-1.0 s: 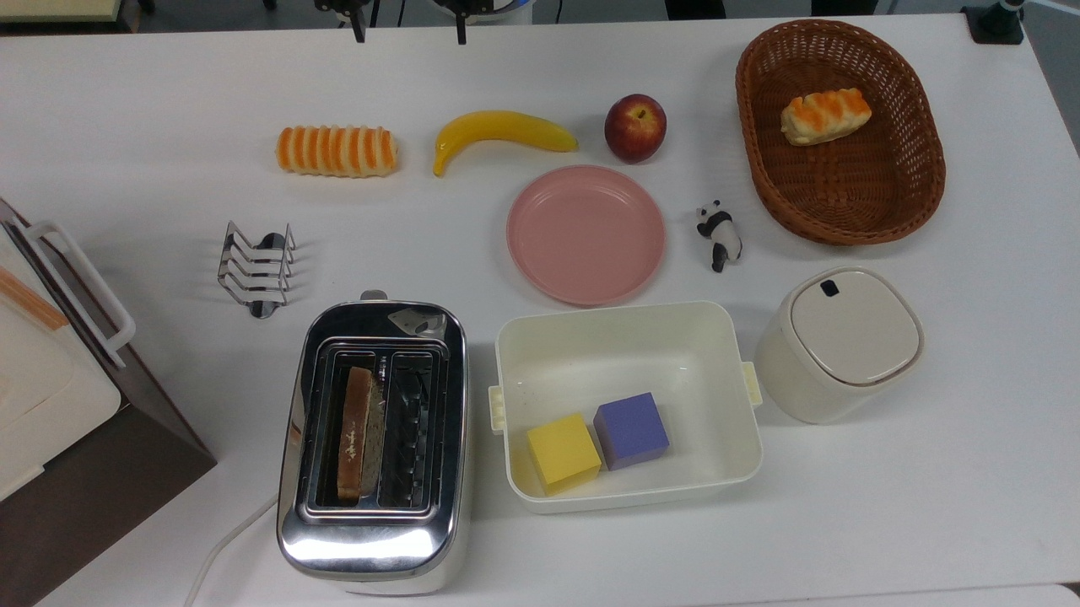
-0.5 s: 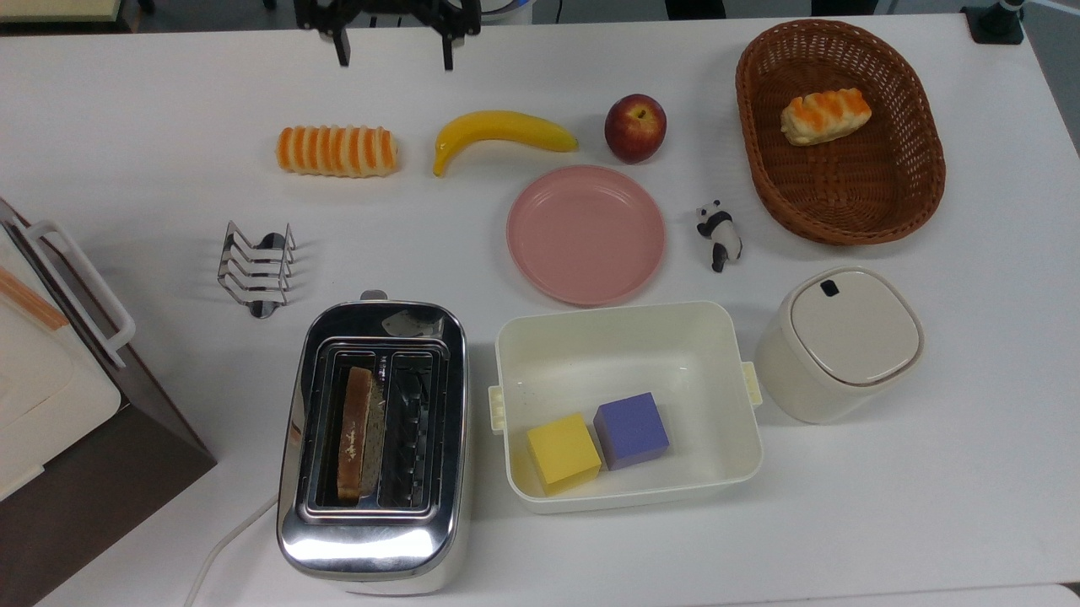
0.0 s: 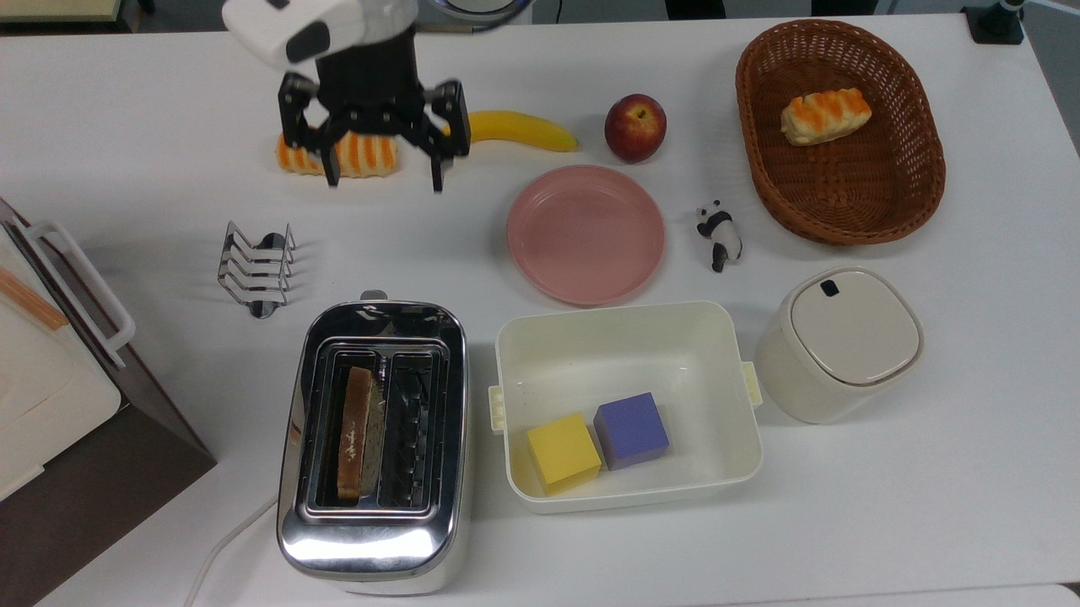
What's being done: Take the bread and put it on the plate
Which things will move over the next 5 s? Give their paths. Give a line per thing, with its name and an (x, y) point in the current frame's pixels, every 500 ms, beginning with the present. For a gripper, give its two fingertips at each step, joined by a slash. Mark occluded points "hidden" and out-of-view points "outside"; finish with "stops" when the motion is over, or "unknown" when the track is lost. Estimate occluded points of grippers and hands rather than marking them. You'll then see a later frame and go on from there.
gripper: (340, 180)/(435, 185) (335, 250)/(429, 262) (328, 256)/(423, 268) (329, 256)/(424, 268) (328, 256)/(424, 268) (337, 196)/(431, 208) (347, 108)/(442, 115) (351, 63)/(445, 67) stops

